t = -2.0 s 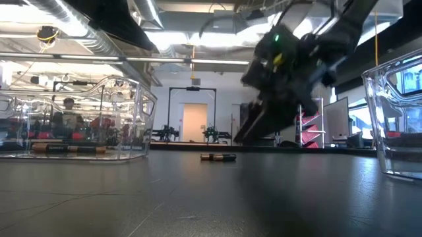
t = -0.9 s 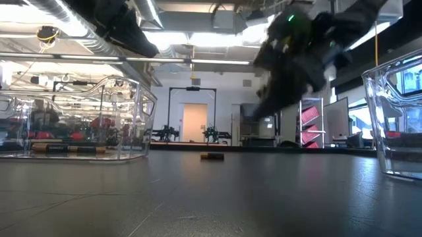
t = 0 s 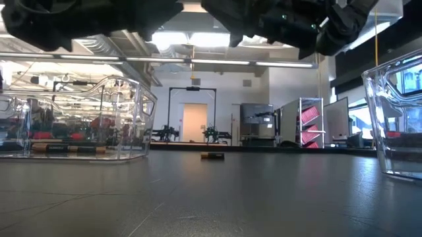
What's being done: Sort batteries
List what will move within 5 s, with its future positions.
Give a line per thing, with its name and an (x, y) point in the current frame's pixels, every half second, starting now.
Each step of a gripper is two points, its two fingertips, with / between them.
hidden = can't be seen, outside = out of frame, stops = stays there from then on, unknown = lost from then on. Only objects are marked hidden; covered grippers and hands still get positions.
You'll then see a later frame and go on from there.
black and copper battery: (200, 2) hidden hidden hidden (82, 89) (73, 128) (68, 144) (63, 150) stops
black and copper battery: (212, 156) (212, 157) (211, 157) (209, 158) (208, 159) (206, 160) (204, 162) (200, 164) (198, 167) (201, 160) (218, 122)
left gripper: (179, 0)/(183, 8) (200, 0)/(201, 0) (200, 0)/(201, 0) (179, 15)/(180, 15) (80, 90)/(86, 90) (70, 129)/(77, 128) (71, 137)/(80, 134) (91, 100)/(107, 88) (111, 58)/(122, 42) (121, 58)/(130, 46) (149, 51)/(154, 41)
right gripper: (200, 1)/(202, 5) (196, 0)/(198, 1) (197, 10)/(199, 12) (200, 51)/(202, 59) (203, 68)/(206, 76) (205, 74)/(209, 81) (207, 79)/(210, 86) (207, 106)/(212, 111) (195, 156)/(206, 163) (198, 159)/(205, 163) (218, 120)/(221, 123)

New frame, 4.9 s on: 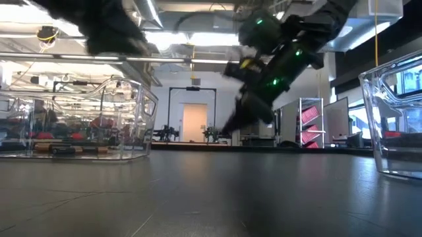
black and copper battery: (220, 134) (208, 75) (193, 31) (168, 42) (142, 53) (86, 107) (41, 151) stops
left gripper: (143, 55)/(148, 45) (174, 39)/(178, 28) (194, 28)/(197, 18) (167, 42)/(171, 35) (141, 55)/(145, 52) (92, 98)/(99, 97) (70, 120)/(80, 119) (141, 78)/(149, 72) (136, 117)/(143, 115) (134, 144)/(140, 144) (144, 123)/(149, 122)
right gripper: (221, 131)/(224, 134) (208, 74)/(211, 78) (198, 32)/(200, 38) (201, 52)/(204, 60) (204, 72)/(208, 81) (204, 73)/(208, 82) (204, 74)/(208, 83) (204, 74)/(208, 84) (204, 74)/(208, 84) (203, 75)/(206, 85) (196, 81)/(199, 90)

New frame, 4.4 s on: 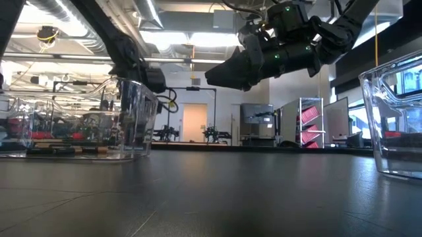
silver battery: hidden hidden hidden (151, 150) (153, 151) (157, 151) (225, 124) hidden hidden hidden hidden
left gripper: (132, 149)/(138, 149) (142, 127)/(148, 126) (153, 106)/(157, 104) (158, 83)/(161, 80) (142, 58)/(146, 55) (138, 69)/(142, 66) (140, 78)/(143, 74) (141, 79)/(145, 75) (143, 81)/(146, 77) (144, 82)/(147, 77) (146, 79)/(149, 74)
right gripper: (204, 74)/(208, 84) (198, 80)/(200, 89) (191, 86)/(193, 94) (181, 102)/(182, 108) (154, 153)/(158, 157) (158, 151)/(162, 155) (231, 120)/(235, 122) outside outside outside (239, 54)/(242, 61)

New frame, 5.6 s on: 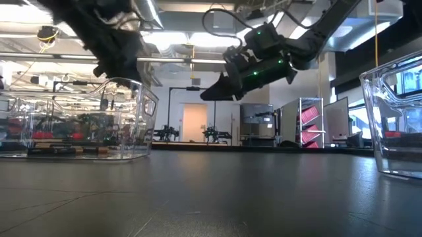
silver battery: hidden hidden hidden hidden (231, 103) (256, 144) (259, 155) (257, 155) (255, 155) hidden hidden
left gripper: (135, 91)/(141, 88) (135, 115)/(140, 113) (134, 140)/(139, 139) (168, 133)/(173, 132) (226, 106)/(229, 103) (250, 148)/(254, 145) (245, 146)/(253, 144) (205, 96)/(214, 93) (176, 73)/(185, 69) (171, 83)/(180, 78) (177, 82)/(185, 76)
right gripper: (200, 95)/(203, 100) (211, 105)/(214, 110) (222, 116)/(225, 120) (248, 118)/(251, 122) (284, 114)/(288, 117) (289, 117)/(293, 121) (264, 130)/(268, 134) (255, 145)/(260, 149) (249, 155)/(256, 159) outside outside

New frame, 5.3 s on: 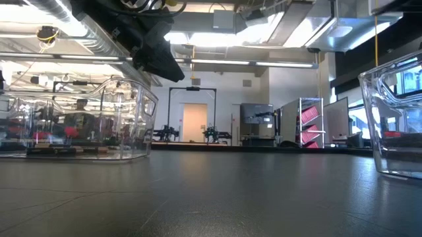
silver battery: hidden hidden hidden hidden hidden hidden hidden hidden hidden (245, 126) (259, 150)
left gripper: (177, 82)/(185, 78) (177, 82)/(185, 77) (156, 98)/(165, 95) (131, 118)/(139, 117) (127, 145)/(136, 145) (127, 149)/(136, 149) (129, 149)/(135, 149) (131, 146)/(136, 145) (161, 129)/(165, 128) (239, 130)/(244, 128) (250, 152)/(254, 150)
right gripper: outside outside outside (238, 67)/(244, 73) (226, 79)/(232, 86) (226, 80)/(233, 87) (226, 80)/(232, 87) (231, 76)/(237, 83) (259, 66)/(264, 72) (285, 91)/(290, 96) (291, 114)/(296, 119)

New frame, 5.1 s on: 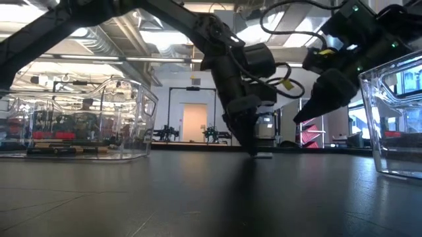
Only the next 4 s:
silver battery: (262, 155) (264, 156) (263, 148) (262, 115) hidden hidden hidden hidden hidden
left gripper: (252, 157)/(256, 155) (214, 82)/(219, 76) (167, 54)/(173, 44) (140, 75)/(148, 68) (146, 78)/(154, 73) (149, 75)/(157, 70) (149, 75)/(157, 70) (126, 80)/(132, 76) (85, 93)/(89, 90)
right gripper: (293, 119)/(297, 124) (271, 143)/(276, 146) (254, 148)/(259, 151) (261, 114)/(265, 117) outside outside outside outside (236, 62)/(240, 68)

